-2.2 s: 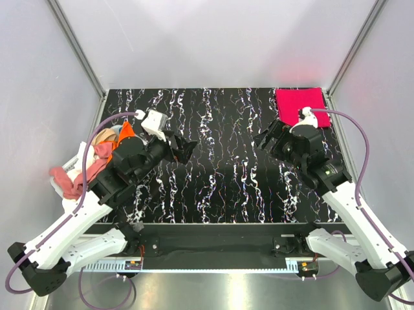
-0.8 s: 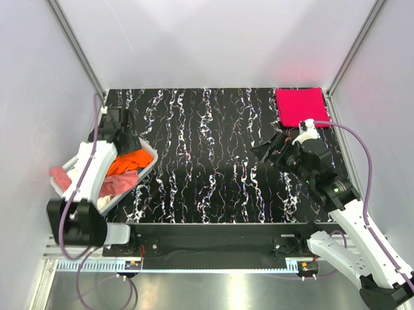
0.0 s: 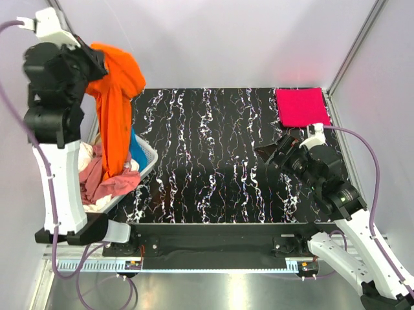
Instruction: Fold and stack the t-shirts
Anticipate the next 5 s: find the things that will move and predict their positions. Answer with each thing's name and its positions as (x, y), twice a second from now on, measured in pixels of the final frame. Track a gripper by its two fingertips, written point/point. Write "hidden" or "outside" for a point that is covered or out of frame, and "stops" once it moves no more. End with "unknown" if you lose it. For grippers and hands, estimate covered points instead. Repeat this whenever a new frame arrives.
orange t-shirt: (116, 103) (158, 65) (215, 143) (223, 156) (222, 156) (222, 156) (229, 162) (248, 176) (251, 178) stops
robot's left gripper: (101, 52)/(101, 52) outside (204, 158)/(210, 157) (188, 171)/(199, 172) (183, 168)/(195, 169) (166, 146)/(181, 148) (142, 152)/(159, 152) (139, 151)/(157, 151) stops
robot's right gripper: (255, 148)/(271, 155) (256, 146)/(272, 153) (260, 151)/(277, 161) (240, 164)/(254, 172) (269, 159)/(269, 159) (243, 143)/(249, 145) (206, 147)/(212, 147) (233, 165)/(240, 164) (214, 162)/(221, 160) (211, 160)/(217, 159) (216, 158)/(221, 157)

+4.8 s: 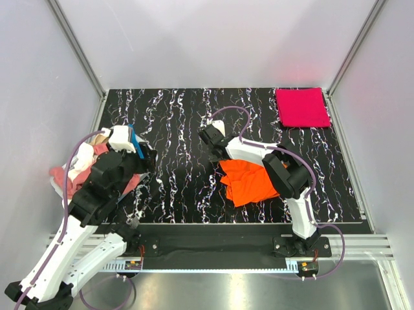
orange t-shirt: (252, 179) (252, 178) (254, 175) (260, 173) (266, 174) (265, 167) (243, 111) (276, 151) (243, 169) (229, 155) (228, 154)
robot's left gripper: (137, 150)/(156, 151) (136, 150)/(155, 150) (142, 151)/(160, 152) (186, 167)/(199, 166) (216, 182)/(226, 183) (227, 172)/(227, 172) (185, 84)/(185, 84) (179, 109)/(179, 109) (171, 136)/(171, 136) (167, 155)/(167, 155) (168, 153)/(168, 153)
robot's right gripper: (215, 158)/(220, 157) (215, 158)/(221, 157) (221, 155)/(221, 155) (284, 113)/(284, 113) (295, 127)/(295, 127) (296, 127)/(296, 127) (329, 78)/(329, 78) (356, 101)/(356, 101) (293, 78)/(293, 78) (232, 90)/(242, 89) (262, 145)/(274, 149)

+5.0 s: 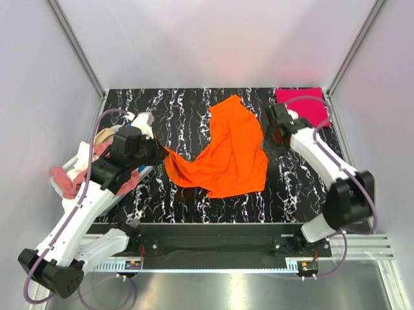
orange t-shirt: (228, 154) (228, 154) (231, 157) (235, 163) (236, 165) (236, 165) (239, 164) (242, 162) (249, 162) (257, 162) (259, 162)
robot's left gripper: (168, 153)/(168, 153) (169, 152)/(169, 152) (168, 149)/(168, 149) (173, 157)/(173, 157) (174, 159)/(174, 159) (174, 159)/(174, 159) (174, 158)/(174, 158) (182, 155)/(182, 155) (183, 181)/(194, 183) (198, 200)/(208, 201) (202, 205)/(213, 206)
robot's right gripper: (263, 150)/(276, 153) (258, 168)/(267, 173) (274, 162)/(274, 162) (265, 124)/(268, 125) (282, 141)/(291, 146) (282, 173)/(288, 177) (284, 174)/(285, 175) (319, 134)/(319, 134) (331, 136)/(331, 136) (327, 139)/(327, 139) (326, 137)/(326, 137)

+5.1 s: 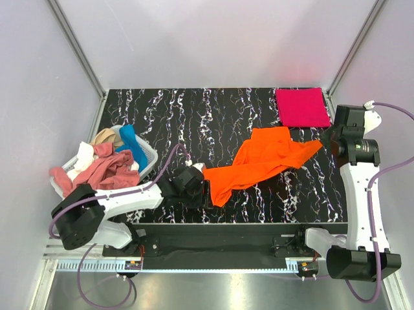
orange t-shirt: (259, 162) (258, 162) (255, 152) (251, 141) (260, 169) (252, 170) (256, 140) (266, 165) (243, 177) (236, 165) (237, 168)
robot's left gripper: (201, 205)/(212, 206) (201, 205)/(208, 205) (211, 193)/(211, 193) (162, 105)/(162, 105) (127, 121)/(127, 121) (165, 106)/(165, 106) (144, 119)/(144, 119) (149, 118)/(149, 118) (167, 123)/(167, 123) (171, 121)/(171, 121) (169, 124)/(169, 124)
robot's right gripper: (326, 137)/(326, 137) (324, 138)/(324, 138) (323, 139)/(323, 139) (347, 93)/(347, 93) (404, 127)/(404, 127) (345, 75)/(345, 75) (382, 97)/(382, 97) (403, 91)/(403, 91) (295, 106)/(295, 106) (286, 103)/(286, 103) (301, 115)/(301, 115)

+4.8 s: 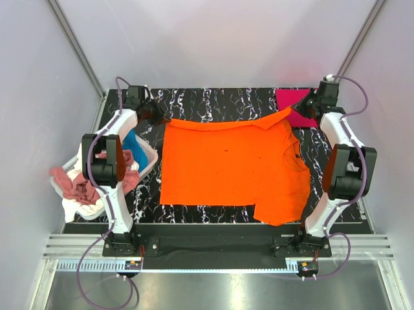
robot's left gripper: (170, 120)/(170, 120) (168, 129)/(168, 129) (169, 140)/(169, 140) (166, 145)/(166, 145) (165, 144)/(170, 143) (180, 132)/(185, 131) (180, 140)/(185, 139) (179, 141)/(184, 139) (179, 140)/(184, 139) (180, 137)/(186, 135) (180, 137)/(186, 135)
robot's right gripper: (293, 107)/(293, 107) (301, 132)/(301, 132) (300, 145)/(300, 145) (300, 152)/(300, 152) (296, 162)/(301, 170) (291, 132)/(298, 137) (288, 134)/(294, 138) (301, 143)/(301, 144) (298, 139)/(301, 144) (298, 124)/(304, 129) (295, 134)/(299, 137)

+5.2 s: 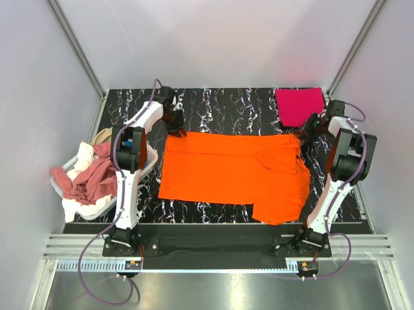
robot's left gripper: (180, 137)/(186, 135) (180, 137)/(186, 135) (180, 137)/(186, 135) (180, 137)/(185, 135) (181, 134)/(187, 132) (210, 133)/(219, 132) (250, 167)/(260, 167) (257, 162)/(268, 161) (261, 160)/(269, 159) (264, 159)/(270, 158) (268, 160)/(268, 160)
robot's right gripper: (295, 133)/(299, 137) (296, 134)/(298, 135) (295, 136)/(296, 137) (307, 140)/(307, 140) (307, 130)/(310, 134) (305, 154)/(308, 159) (297, 170)/(300, 175) (294, 172)/(297, 178) (295, 172)/(296, 175) (295, 170)/(297, 175) (295, 166)/(297, 171)

